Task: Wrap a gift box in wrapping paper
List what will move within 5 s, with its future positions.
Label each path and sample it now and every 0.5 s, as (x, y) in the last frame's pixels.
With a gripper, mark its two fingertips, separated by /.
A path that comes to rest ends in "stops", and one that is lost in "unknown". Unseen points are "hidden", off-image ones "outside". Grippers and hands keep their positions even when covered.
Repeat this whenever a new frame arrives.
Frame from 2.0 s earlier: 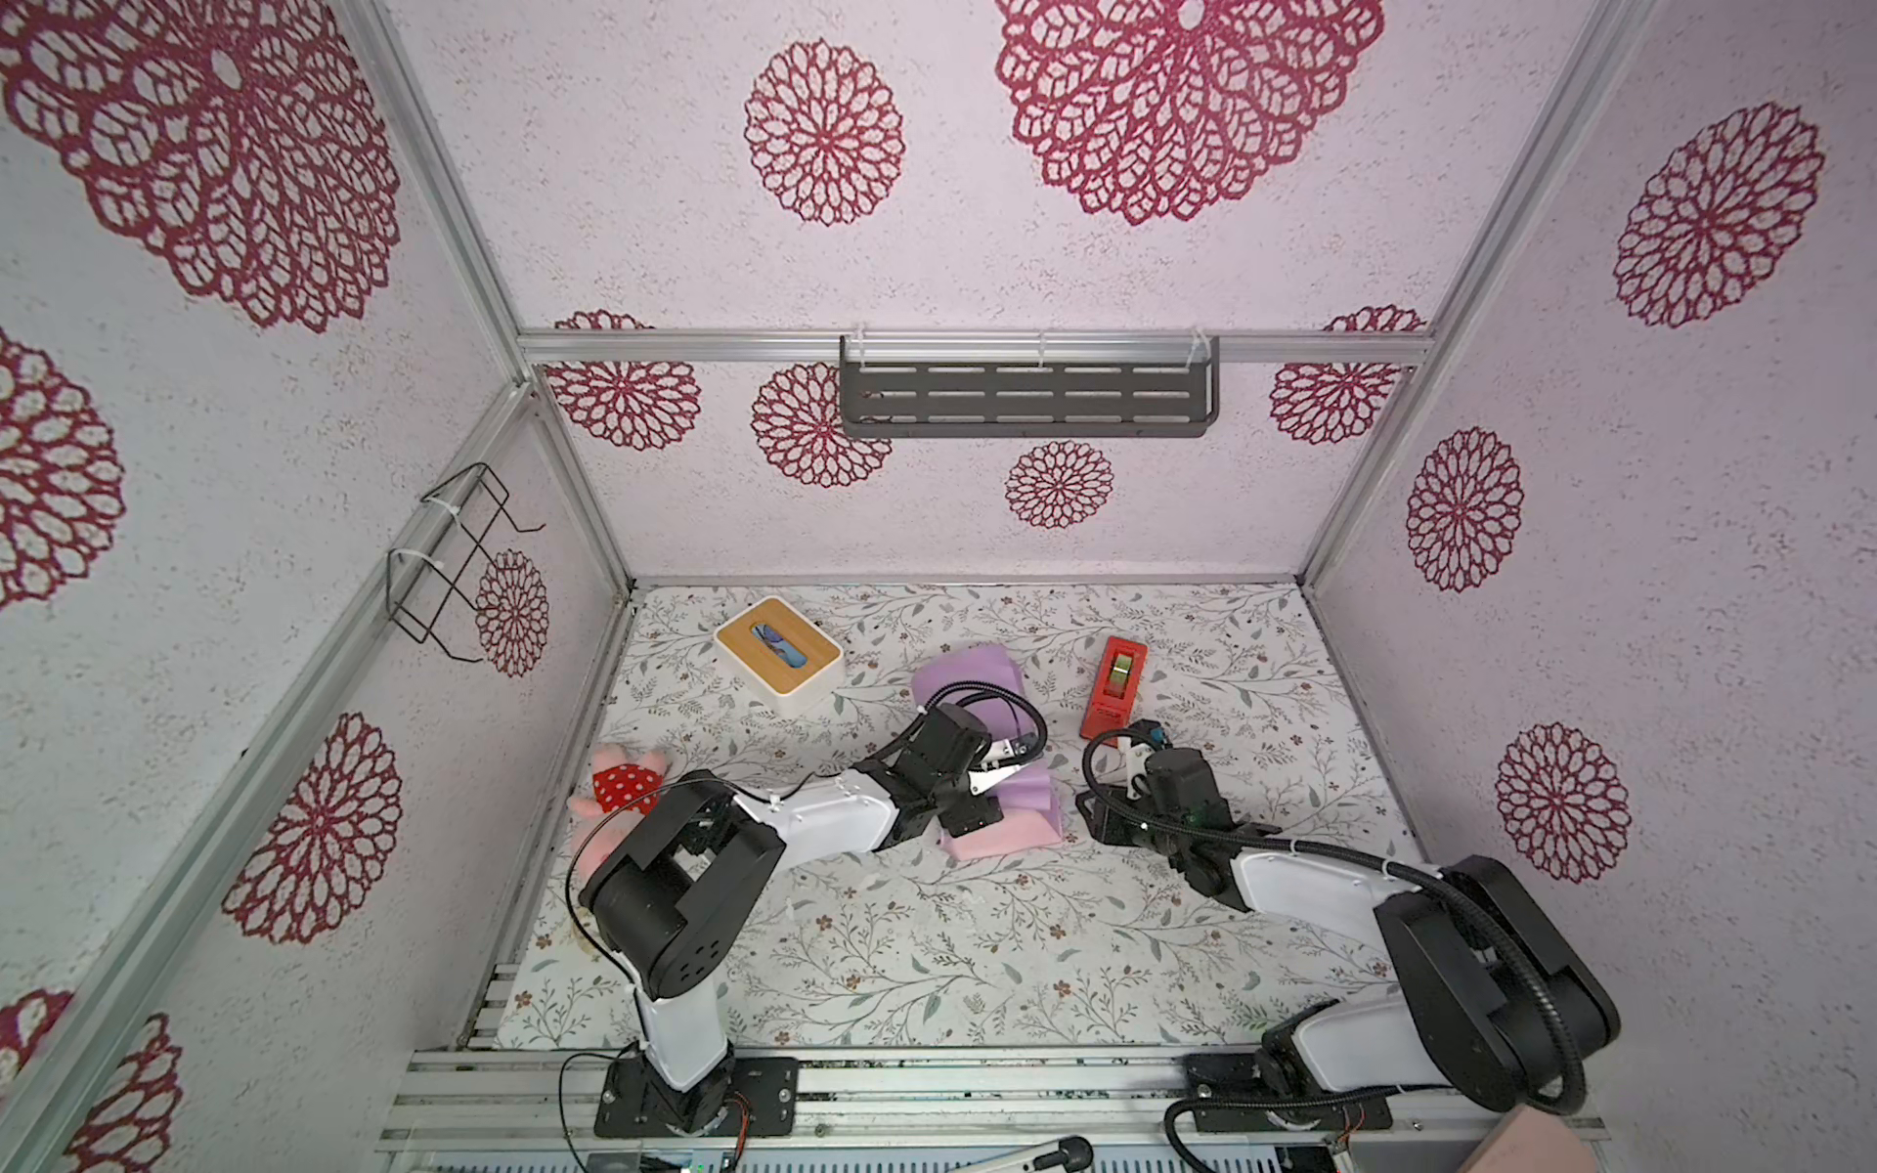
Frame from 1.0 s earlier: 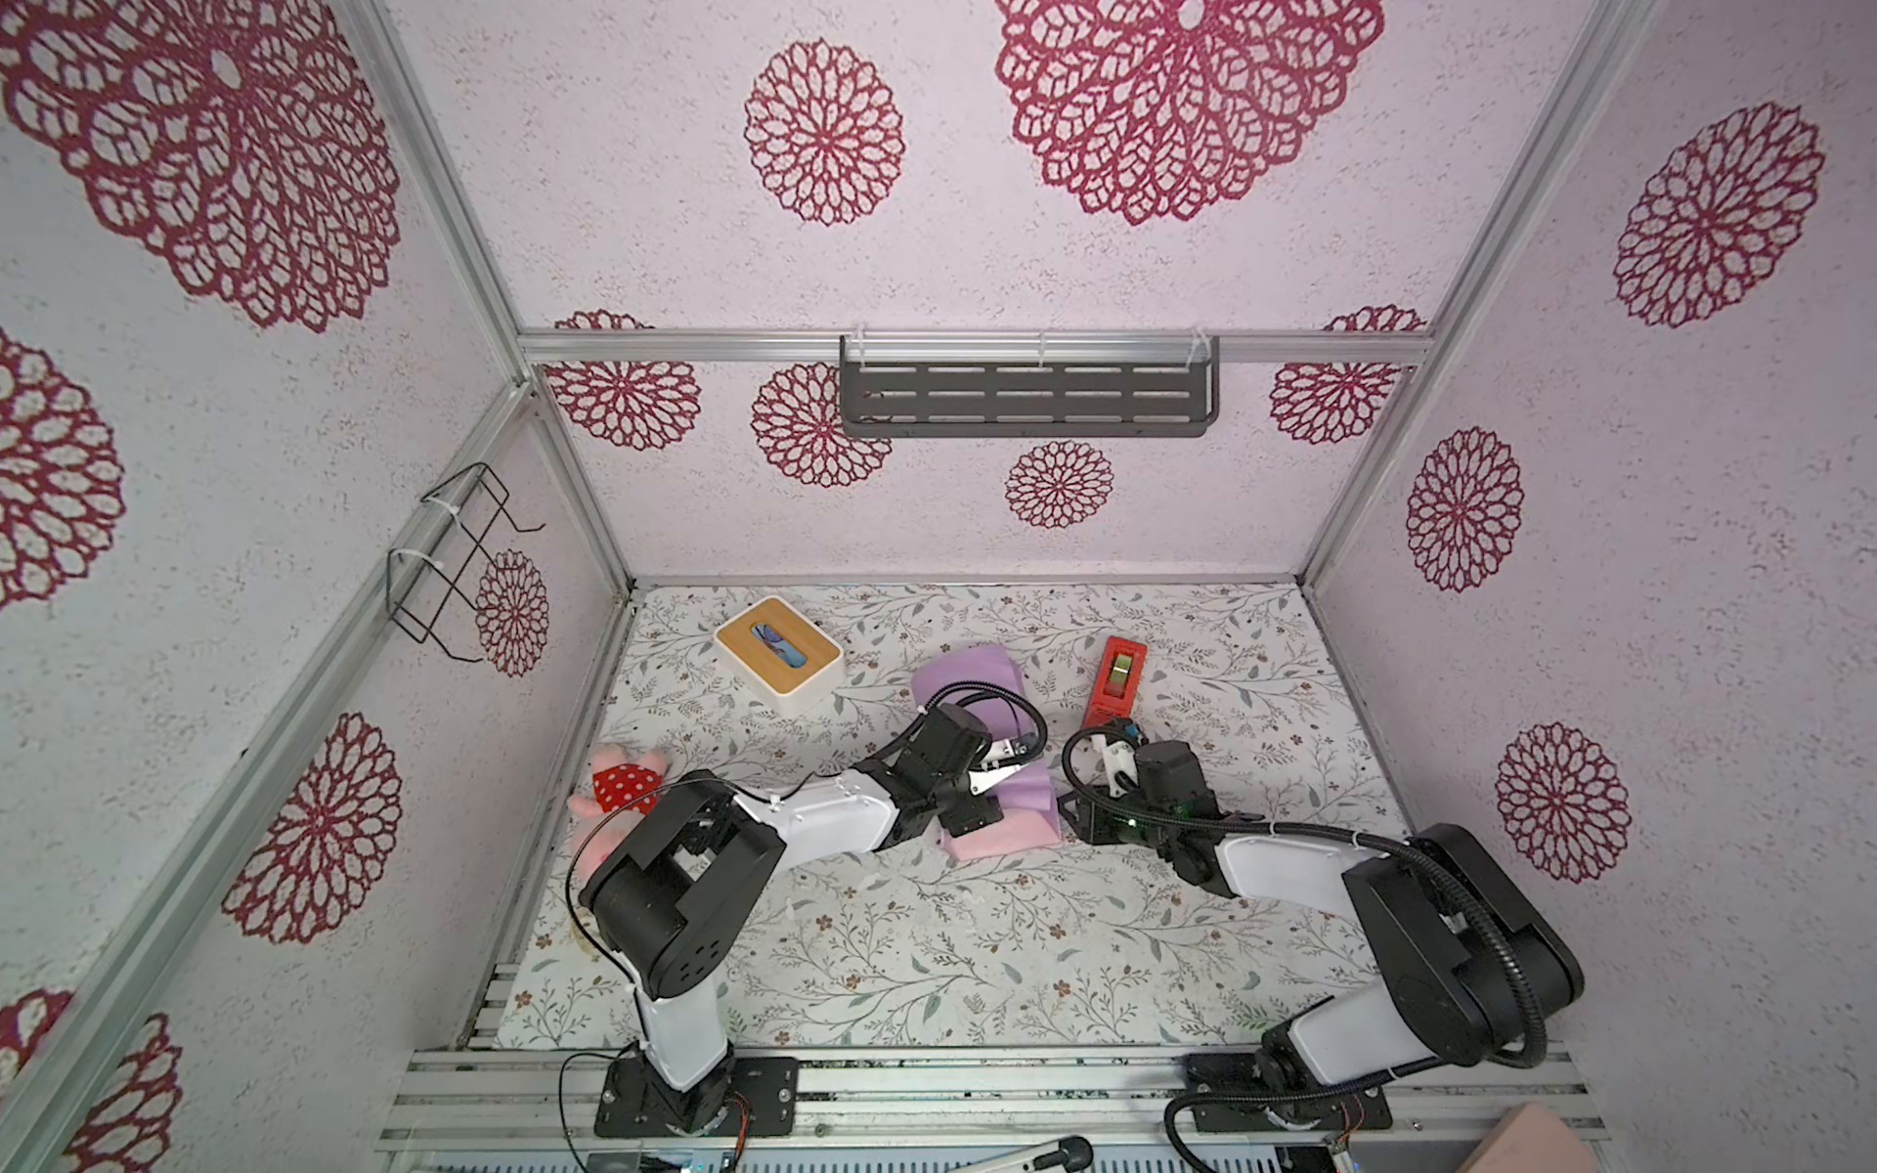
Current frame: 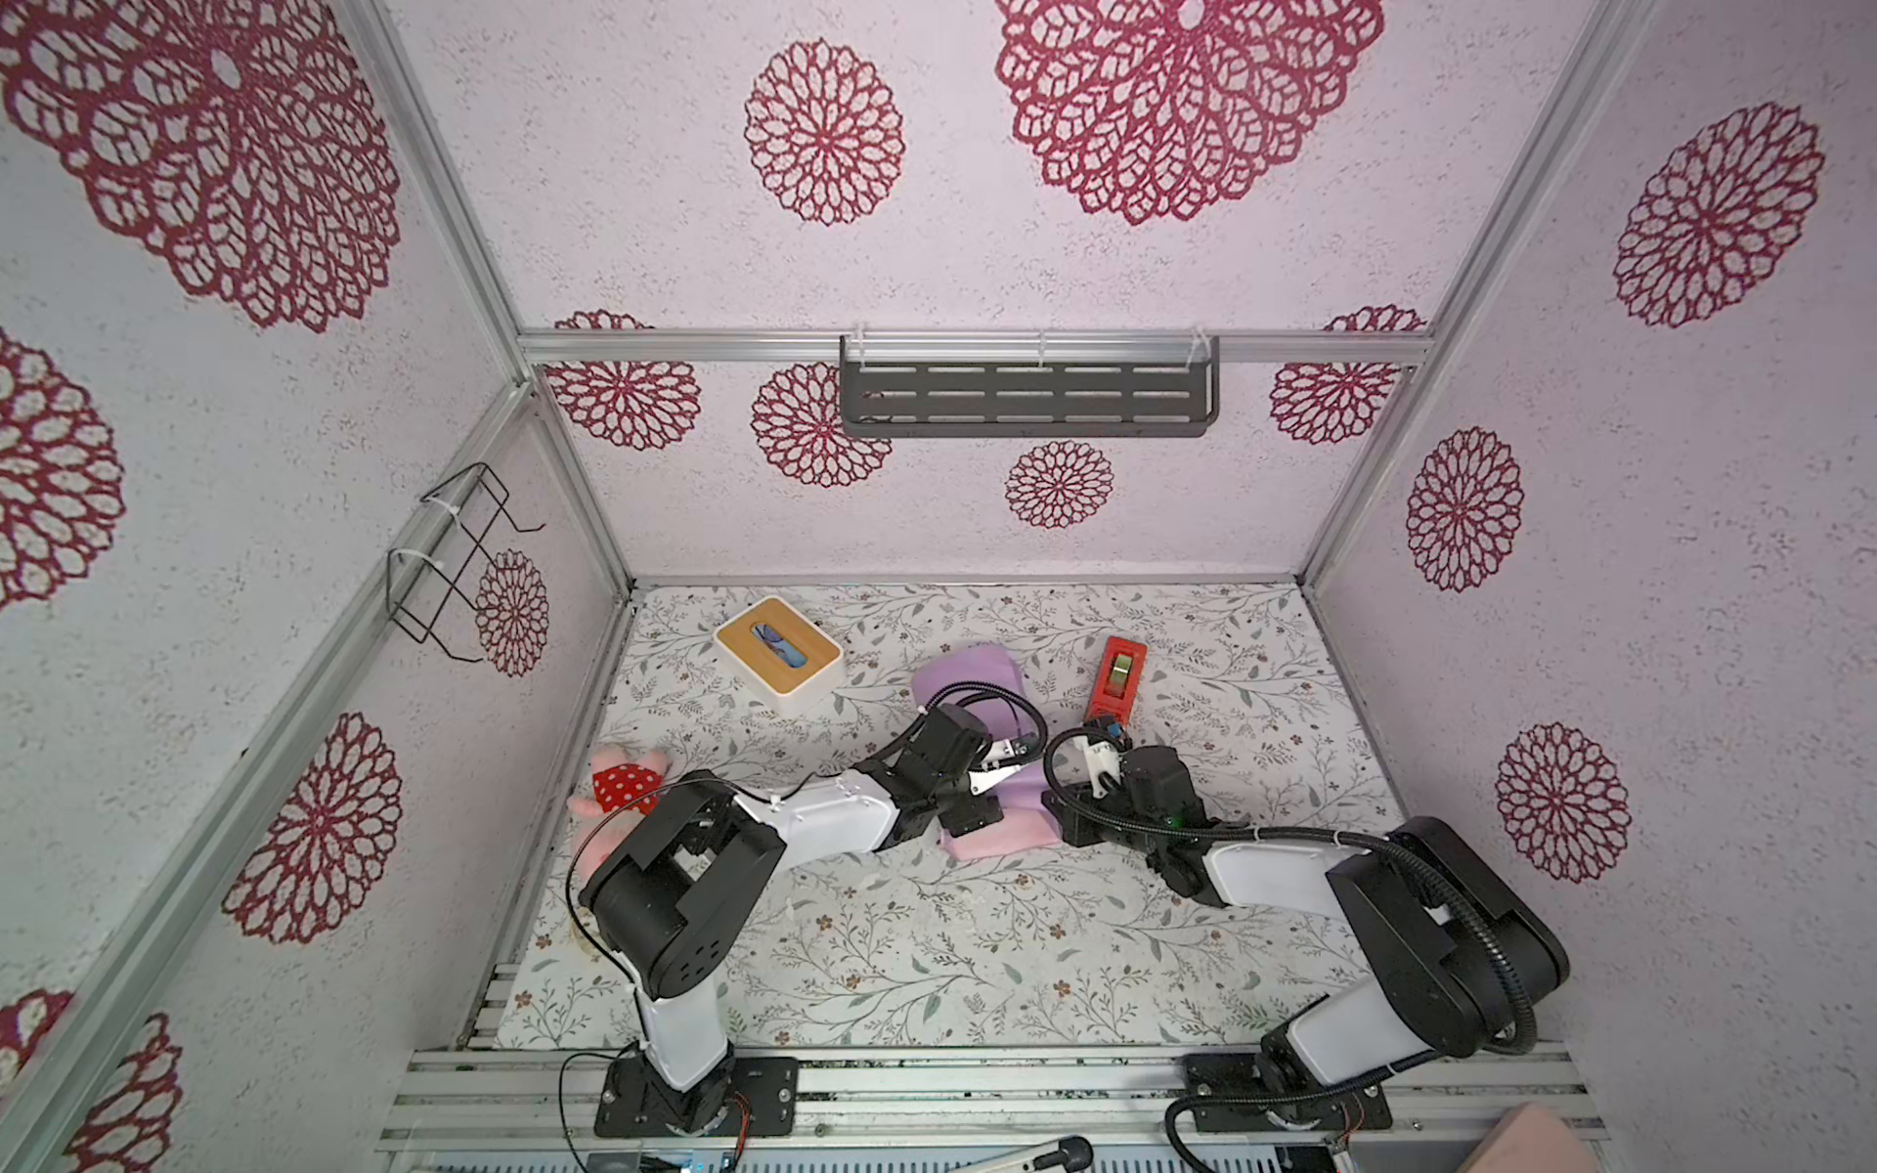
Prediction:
robot's left gripper: (967, 739)/(992, 799) (967, 738)/(992, 798) (967, 738)/(992, 798) (966, 738)/(992, 797) (965, 738)/(992, 797) (965, 737)/(993, 797) (972, 734)/(1006, 799) (995, 729)/(1027, 794) stops
robot's right gripper: (1042, 798)/(1047, 797) (1037, 801)/(1042, 800) (1046, 802)/(1053, 803) (1039, 800)/(1042, 800) (1033, 802)/(1038, 802) (1036, 821)/(1046, 823) (1052, 807)/(1073, 810) (1068, 809)/(1090, 811) (1067, 812)/(1088, 815) (1068, 798)/(1079, 801) (1045, 787)/(1052, 789)

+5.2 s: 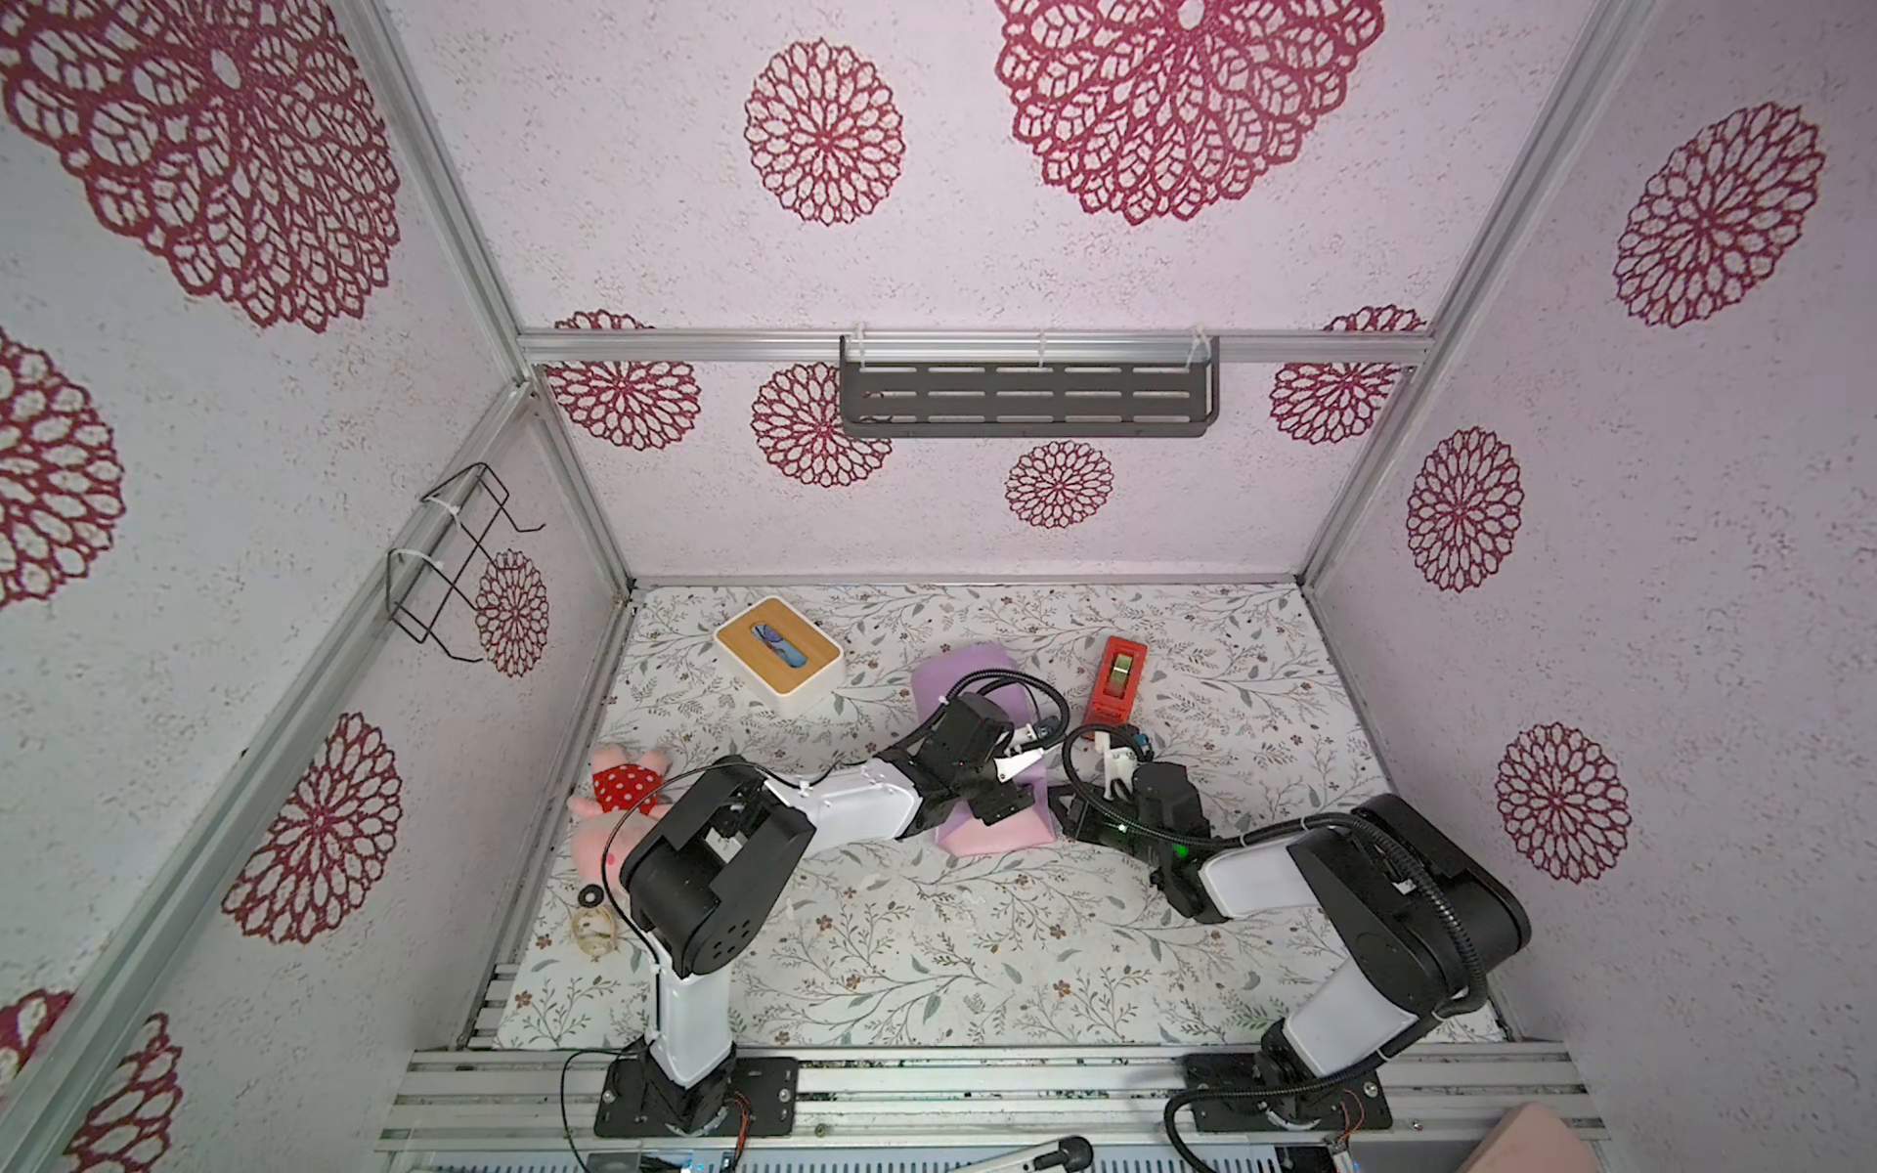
robot's left gripper: (998, 732)/(1025, 785) (996, 731)/(1023, 785) (995, 731)/(1023, 786) (987, 735)/(1018, 792) (965, 721)/(1002, 768) (970, 733)/(993, 749) stops

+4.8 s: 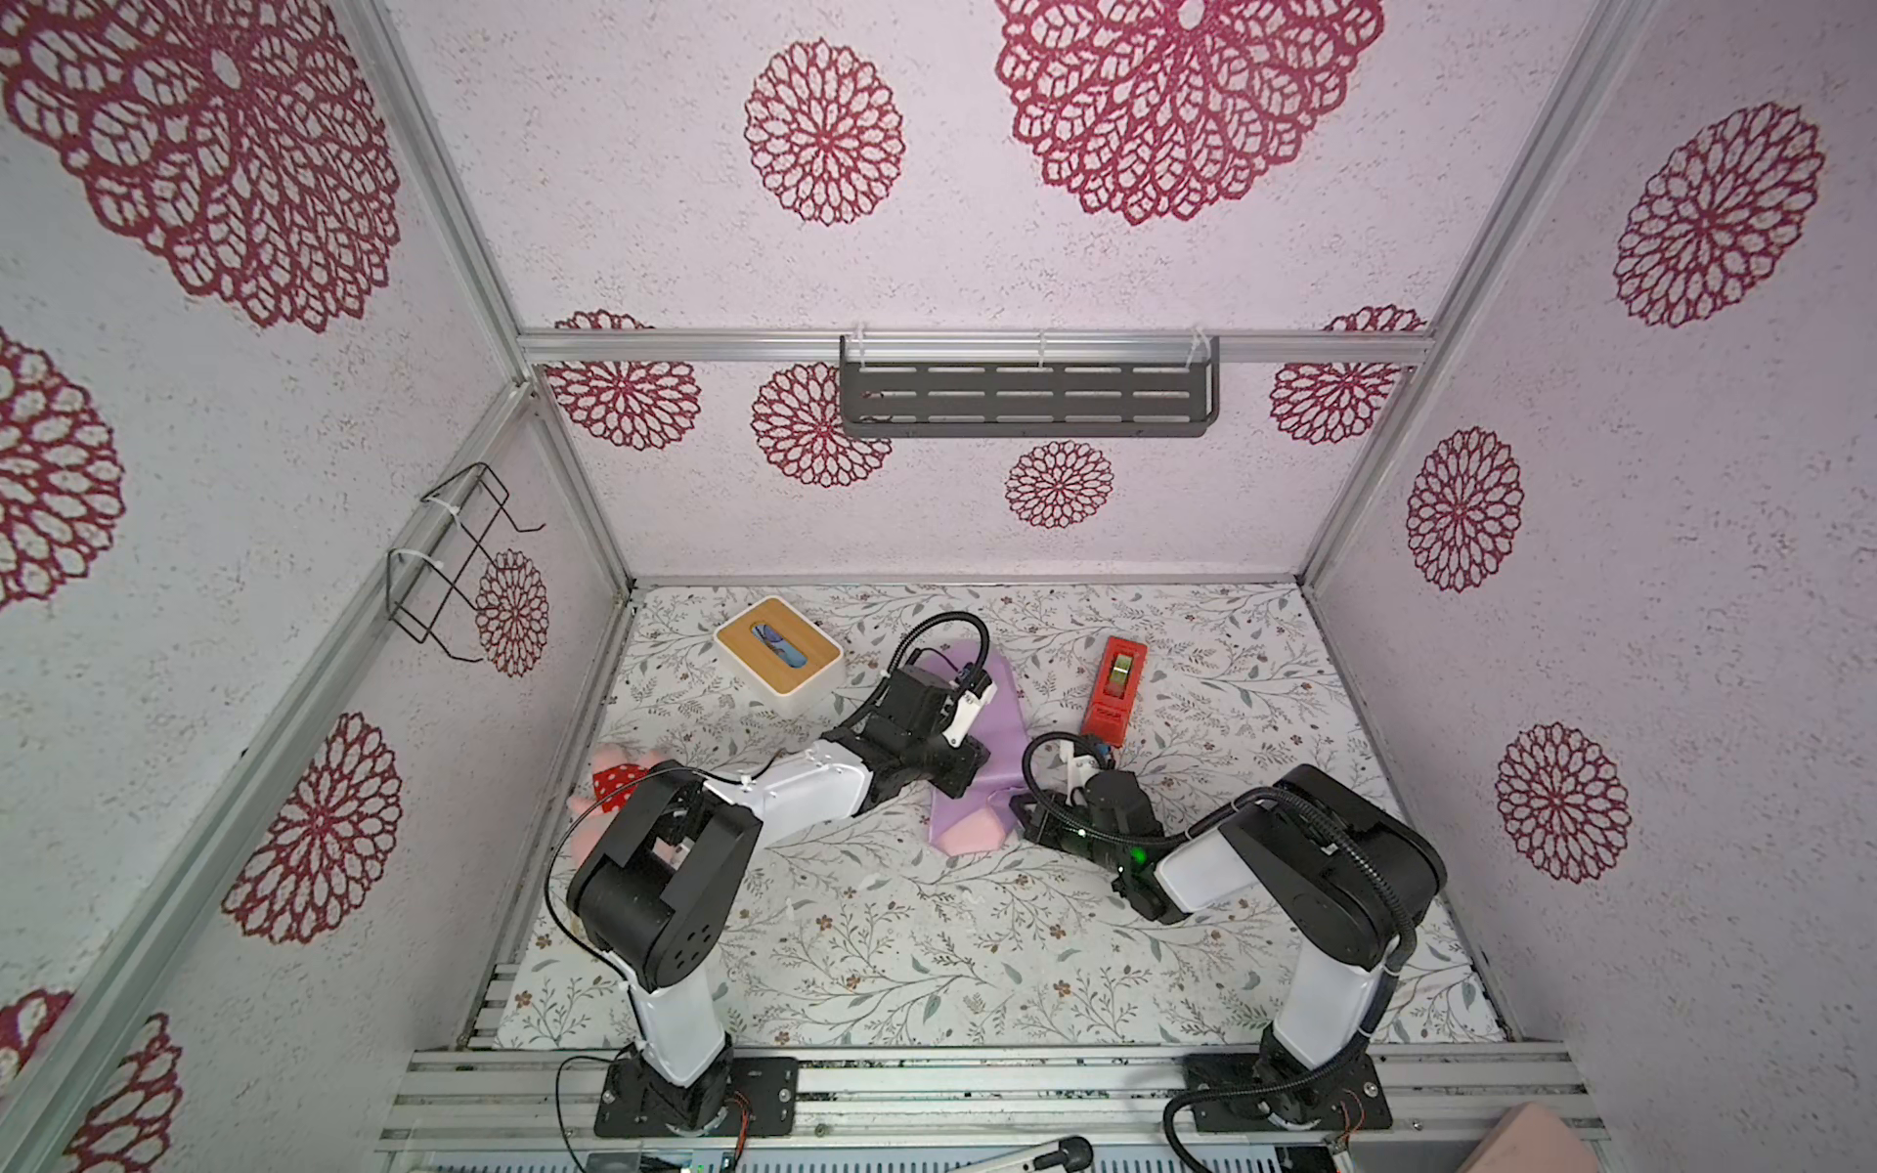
robot's right gripper: (1011, 801)/(1014, 802) (1013, 804)/(1016, 804) (1011, 806)/(1014, 807) (996, 819)/(999, 821) (995, 818)/(998, 819) (999, 805)/(1002, 806) (1002, 812)/(1004, 813) (997, 825)/(1000, 826) (996, 827)/(999, 828) (1014, 804)/(1016, 805) (990, 838)/(992, 839)

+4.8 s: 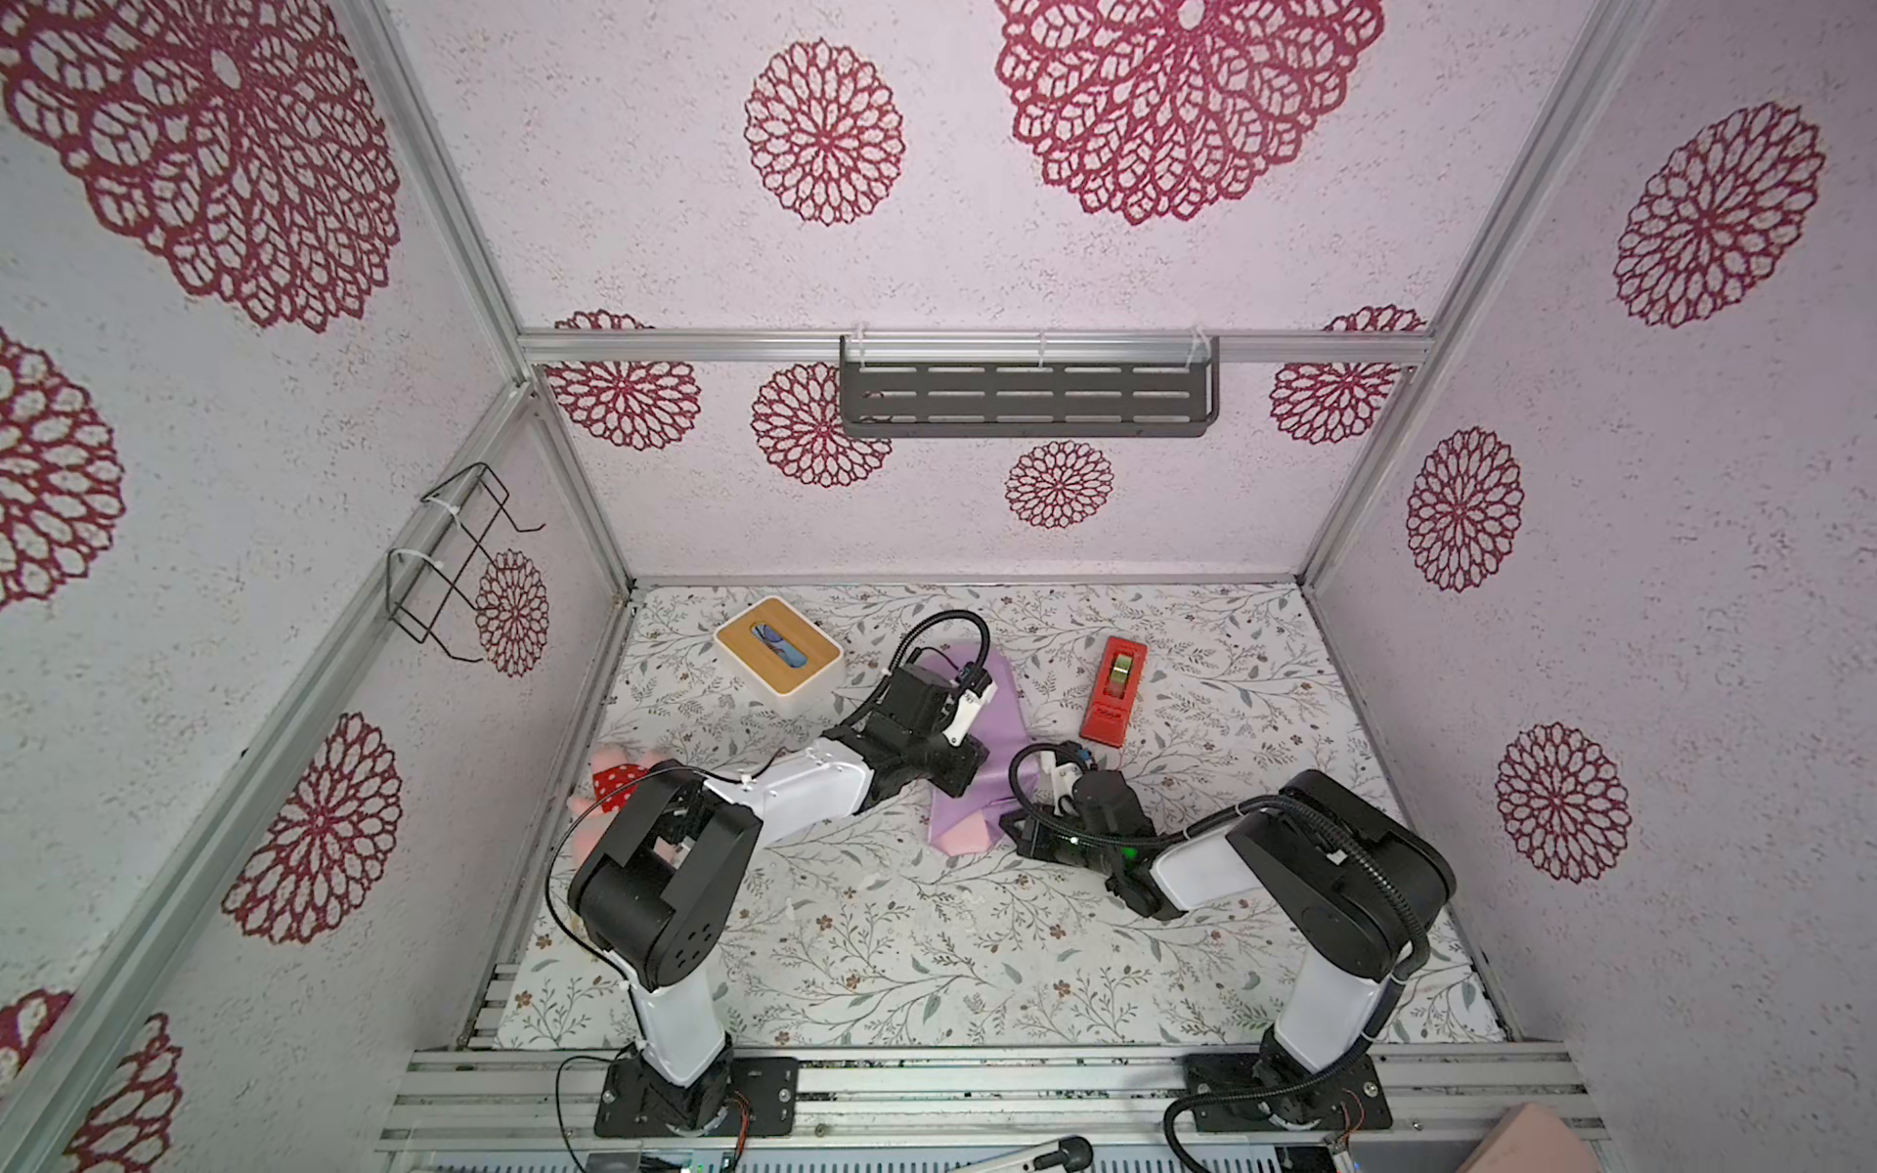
robot's left gripper: (971, 748)/(986, 758) (971, 747)/(990, 759) (924, 725)/(980, 736) (921, 755)/(962, 742) (942, 763)/(987, 750) (884, 802)/(904, 799) (906, 822)/(918, 821) (917, 828)/(927, 826) (927, 834)/(933, 832) (939, 829)/(944, 827) (950, 826)/(954, 824)
robot's right gripper: (1001, 822)/(1004, 823) (991, 845)/(994, 846) (1042, 749)/(1062, 754) (1005, 736)/(1030, 746) (1030, 771)/(1060, 782) (1006, 746)/(1038, 738) (980, 796)/(1019, 769) (971, 813)/(1013, 751) stops

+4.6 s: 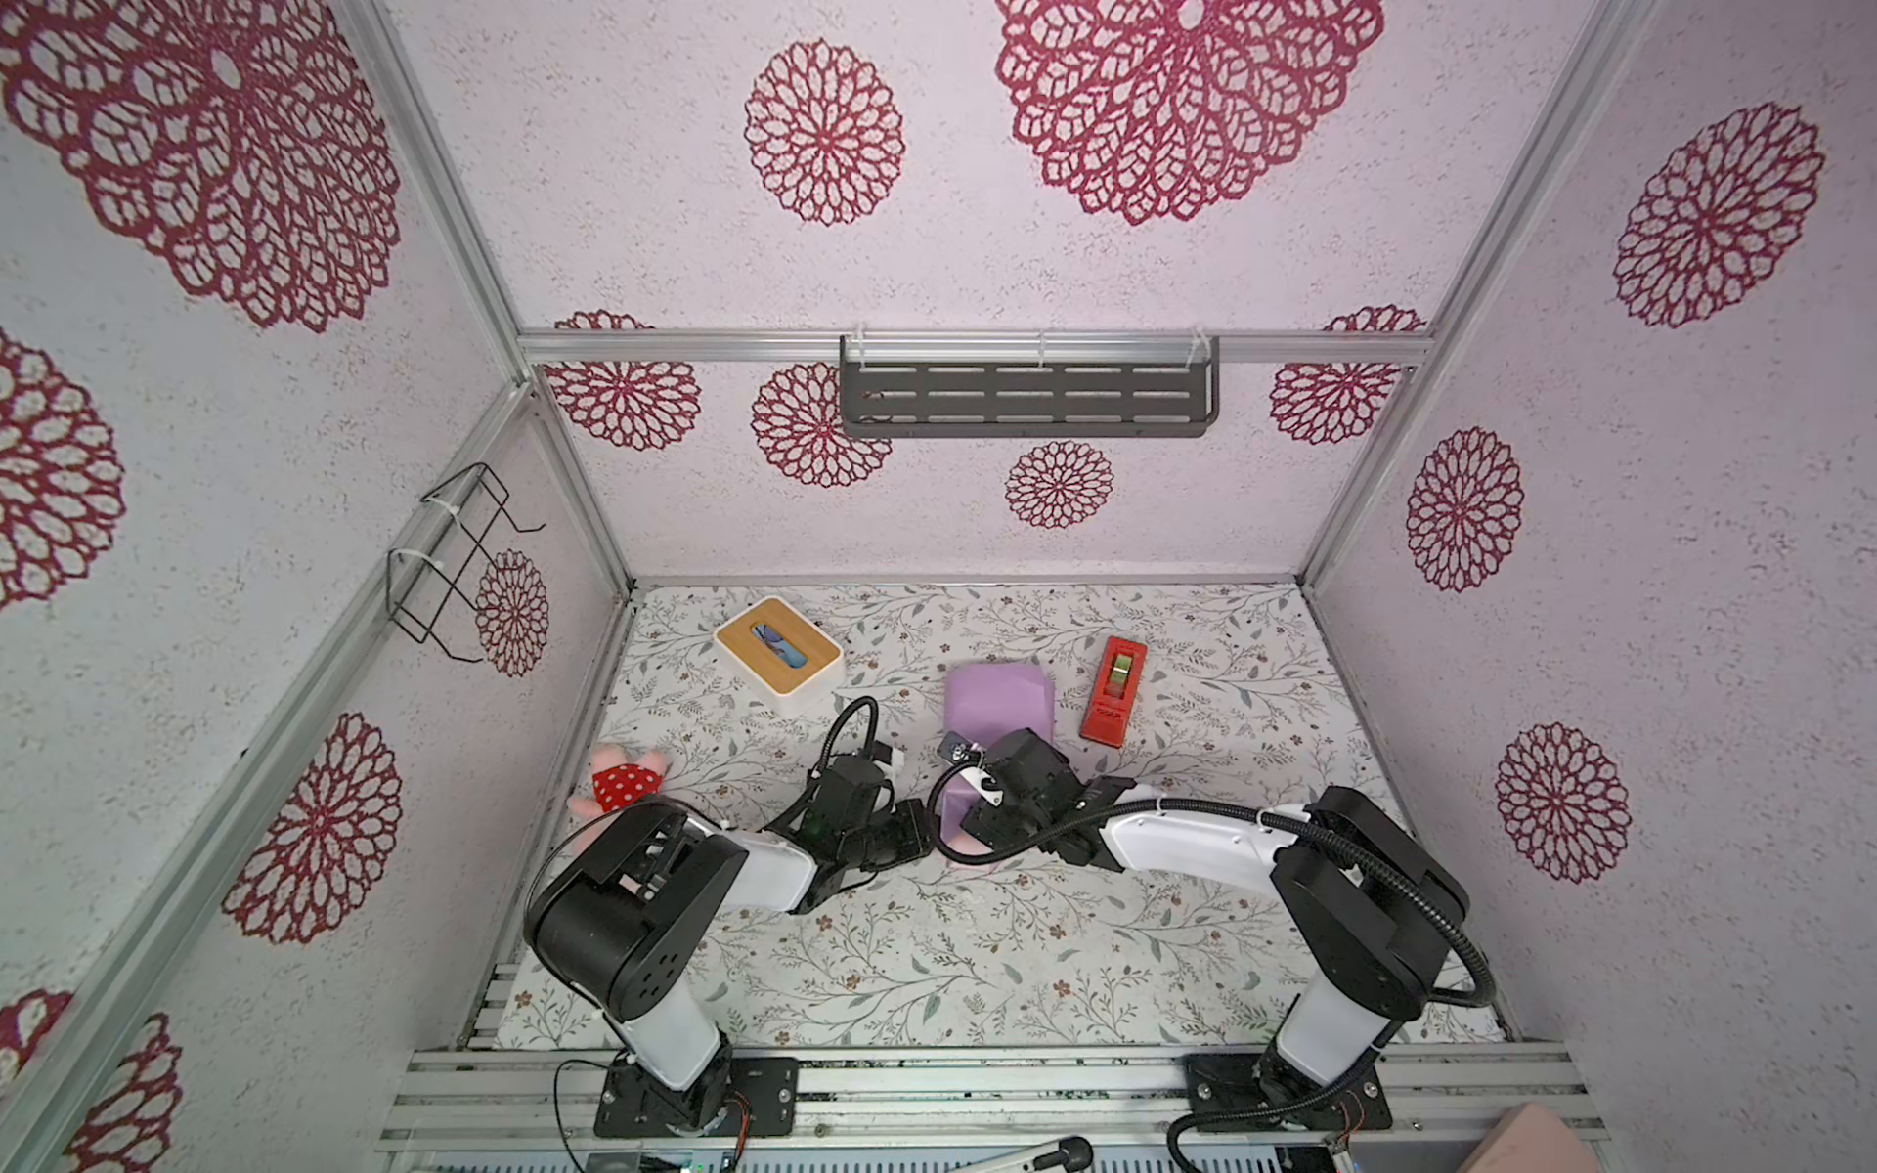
robot's right gripper: (974, 810)/(1015, 750) (970, 808)/(1013, 749) (968, 807)/(1011, 749) (986, 790)/(1036, 739) (997, 762)/(1051, 728) stops

